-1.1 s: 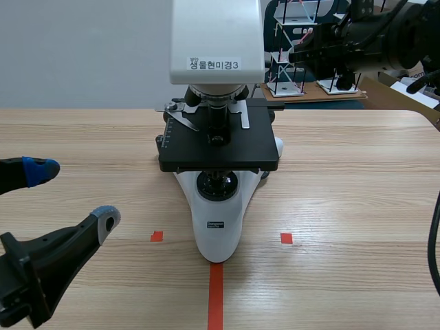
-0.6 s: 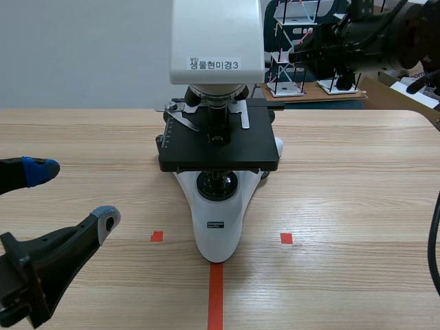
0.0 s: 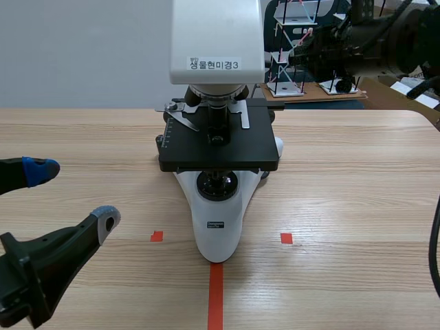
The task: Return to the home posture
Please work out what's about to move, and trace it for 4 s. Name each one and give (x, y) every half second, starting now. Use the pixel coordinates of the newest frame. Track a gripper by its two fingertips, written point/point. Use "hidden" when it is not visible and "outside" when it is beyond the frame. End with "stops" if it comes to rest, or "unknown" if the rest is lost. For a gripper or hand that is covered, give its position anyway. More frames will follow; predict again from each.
robot's right gripper: (293, 56)/(294, 56) (293, 81)/(349, 57) (301, 223)/(360, 150) (301, 231)/(361, 155) stops

